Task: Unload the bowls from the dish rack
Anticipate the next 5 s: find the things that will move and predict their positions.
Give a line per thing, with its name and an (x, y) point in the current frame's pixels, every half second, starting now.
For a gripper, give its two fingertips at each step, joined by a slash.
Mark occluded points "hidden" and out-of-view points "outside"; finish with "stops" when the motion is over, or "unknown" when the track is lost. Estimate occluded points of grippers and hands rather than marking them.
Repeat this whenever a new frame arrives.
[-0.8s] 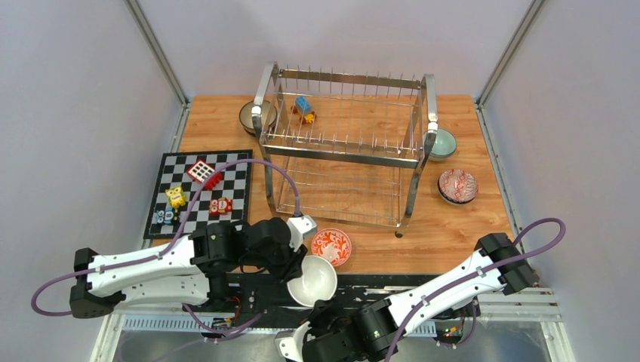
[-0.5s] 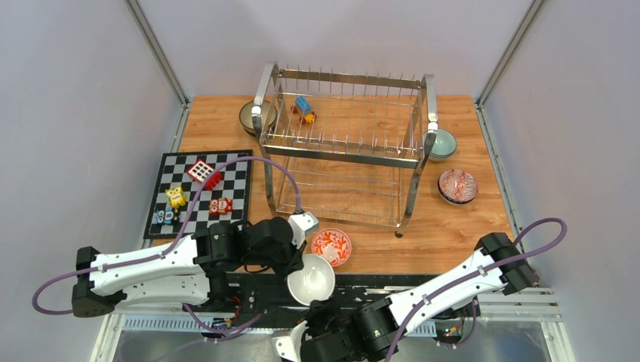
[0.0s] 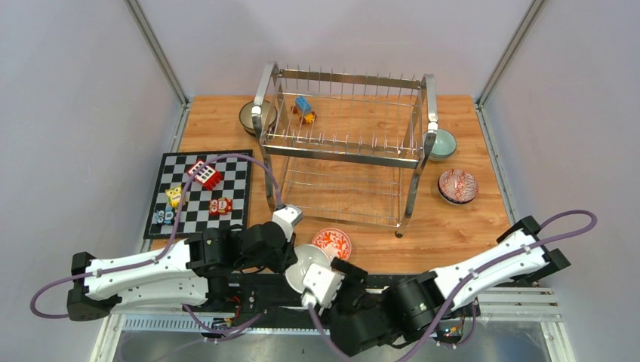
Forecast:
white bowl: (308, 268) (309, 255) (308, 253) (308, 251) (312, 249) (332, 244) stops
robot's left gripper: (296, 259)/(297, 259) (295, 253)/(296, 253) (292, 250)/(292, 250) (292, 250)/(293, 250) (285, 249)/(300, 248) (264, 247)/(289, 244) (257, 249)/(281, 246) stops
robot's right gripper: (318, 296)/(332, 266) (326, 250)/(345, 243) (326, 242)/(340, 239) (328, 244)/(333, 242) (333, 243)/(334, 243) (360, 237)/(361, 237) (359, 236)/(359, 236) (350, 236)/(351, 236) (350, 241)/(351, 241) (347, 243)/(350, 242) (343, 244)/(352, 243)

